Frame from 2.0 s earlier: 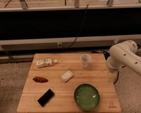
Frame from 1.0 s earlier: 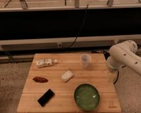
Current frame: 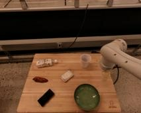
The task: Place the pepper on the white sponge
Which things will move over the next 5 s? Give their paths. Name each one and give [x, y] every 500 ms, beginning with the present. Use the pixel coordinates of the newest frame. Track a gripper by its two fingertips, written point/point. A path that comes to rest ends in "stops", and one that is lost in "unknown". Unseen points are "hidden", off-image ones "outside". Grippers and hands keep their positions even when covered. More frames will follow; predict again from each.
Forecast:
robot's right gripper: [103, 80]/[98, 65] [95, 78]/[89, 63] [86, 77]/[79, 62] [80, 76]/[74, 63] [75, 76]/[67, 63] [69, 76]/[61, 63] [65, 75]/[56, 63] [62, 75]/[53, 63] [58, 75]/[49, 64] [54, 77]/[45, 66] [51, 79]/[41, 69]

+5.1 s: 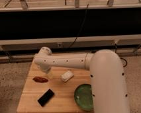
dried red pepper: [40, 80] [40, 80] [40, 80] [40, 80] [40, 80] [40, 80] [40, 80] [37, 81] [37, 80] [39, 78] [41, 77]
robot's right gripper: [51, 79]/[40, 70] [49, 82]/[38, 73] [48, 82]/[37, 75] [46, 83]/[36, 75] [45, 83]/[35, 75] [45, 83]/[35, 75] [44, 83]/[36, 76] [41, 81]/[38, 79] [41, 78]/[40, 78] [41, 77]/[40, 76] [46, 76]/[46, 75]

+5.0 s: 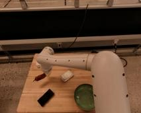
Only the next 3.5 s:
dried red pepper: [41, 77] [48, 76] [53, 76] [57, 75] [59, 74] [61, 74] [62, 74] [62, 74]
robot's right gripper: [46, 76]/[46, 75] [53, 76]/[52, 75] [58, 76]/[57, 75] [61, 75]/[60, 74] [63, 75]/[63, 74] [64, 75]/[64, 74] [66, 75]/[65, 74] [67, 76]/[65, 73]

